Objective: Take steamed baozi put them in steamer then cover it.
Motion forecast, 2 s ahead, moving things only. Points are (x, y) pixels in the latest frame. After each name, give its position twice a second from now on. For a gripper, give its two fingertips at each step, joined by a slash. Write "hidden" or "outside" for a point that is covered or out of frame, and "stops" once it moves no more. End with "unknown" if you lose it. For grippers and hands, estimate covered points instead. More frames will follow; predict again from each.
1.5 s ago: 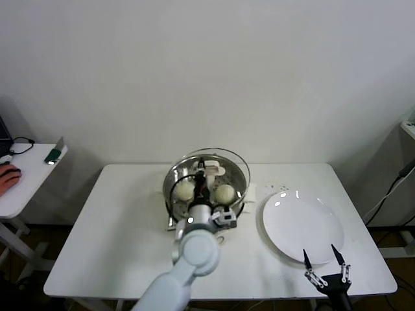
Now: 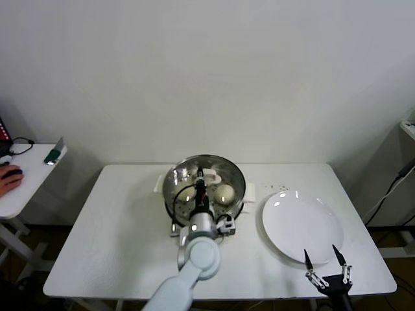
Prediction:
robot's left gripper: (198, 166)/(199, 168) (199, 163)/(201, 174) (179, 163)/(193, 182) (129, 170)/(157, 182) (103, 205)/(132, 207)
robot's right gripper: (333, 246)/(305, 249) (331, 243)/(302, 247) (333, 239)/(304, 242) (333, 236)/(305, 236) (330, 236)/(302, 236)

